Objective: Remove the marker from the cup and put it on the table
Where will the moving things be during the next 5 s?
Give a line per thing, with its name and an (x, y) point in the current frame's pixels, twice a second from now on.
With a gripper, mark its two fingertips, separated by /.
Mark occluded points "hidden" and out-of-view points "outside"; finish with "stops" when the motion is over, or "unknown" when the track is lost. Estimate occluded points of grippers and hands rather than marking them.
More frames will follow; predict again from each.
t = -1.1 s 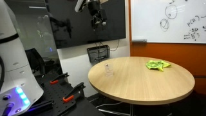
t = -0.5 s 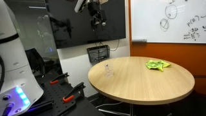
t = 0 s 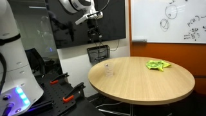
white marker with dark cap: (109, 70) (109, 70) (109, 70) (109, 70) (109, 70) (109, 70) (109, 70) (112, 66) (116, 56) (121, 54) (127, 65)
gripper: (101, 41)/(93, 43) (107, 52)/(100, 52) (109, 59)/(105, 58) (109, 61)/(106, 60) (110, 64)/(106, 64) (110, 67)/(106, 66) (108, 67)/(106, 67) (109, 65)/(107, 65) (111, 51)/(109, 51) (123, 52)/(121, 51) (127, 66)/(125, 65)

